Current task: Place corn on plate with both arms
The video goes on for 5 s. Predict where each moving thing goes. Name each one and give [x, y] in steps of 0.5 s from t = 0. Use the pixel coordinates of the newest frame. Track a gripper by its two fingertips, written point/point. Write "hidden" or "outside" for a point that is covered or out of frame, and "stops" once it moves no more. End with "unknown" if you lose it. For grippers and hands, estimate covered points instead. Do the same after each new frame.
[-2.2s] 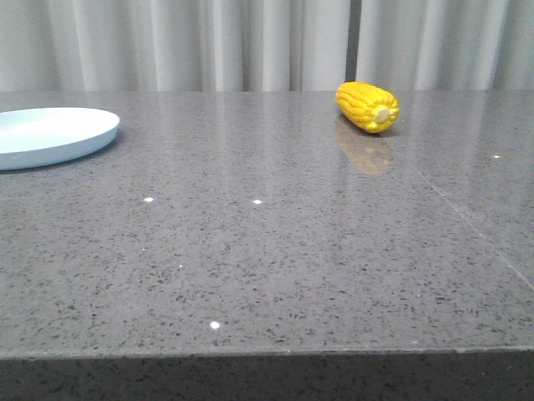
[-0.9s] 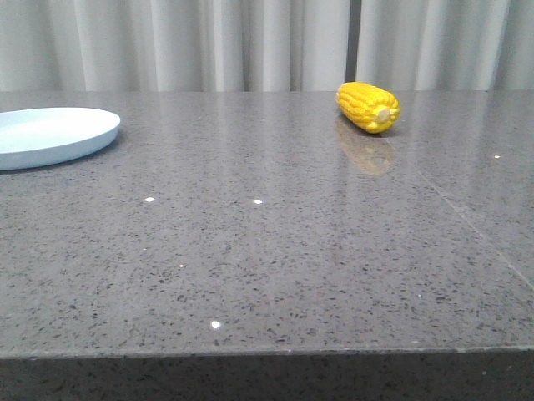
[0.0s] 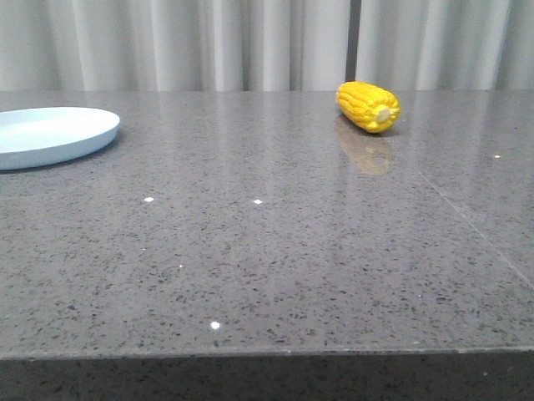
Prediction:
light blue plate: [32, 138] [32, 138] [32, 138] [32, 138] [38, 139] [58, 117] [133, 85] [233, 111] [258, 144] [258, 148] [258, 148]
robot's left gripper: outside outside outside outside outside outside [62, 27]/[63, 27] [168, 77]/[169, 77] [180, 116]/[185, 114] [156, 56]/[184, 49] [104, 7]/[135, 8]

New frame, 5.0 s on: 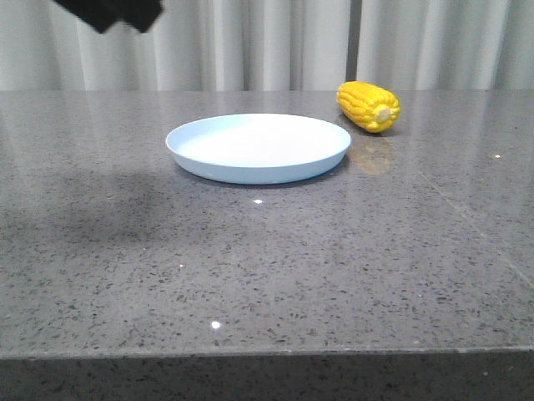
yellow corn cob: [368, 107] [368, 107] [368, 107] [368, 107] [368, 107] [372, 69] [340, 14] [277, 53] [263, 105] [257, 126] [256, 130]
robot's left gripper: [100, 6]/[131, 8] outside outside outside stops
robot's right gripper: outside outside outside [412, 33]/[471, 35] [352, 89]/[399, 91] [359, 103]/[389, 104] outside [250, 69]/[290, 79] [240, 115]/[288, 128] [269, 43]/[325, 55] outside

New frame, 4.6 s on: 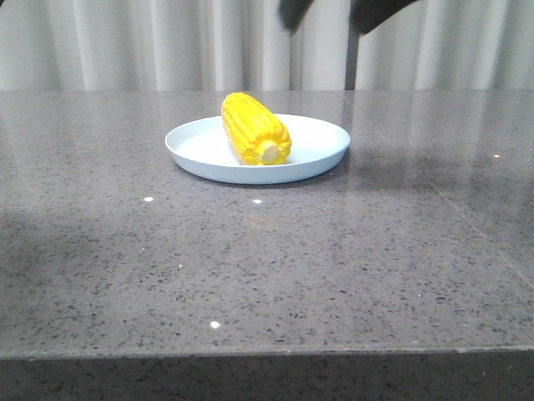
robot's right gripper: [300, 14]/[358, 23] outside outside outside outside outside outside outside outside outside outside

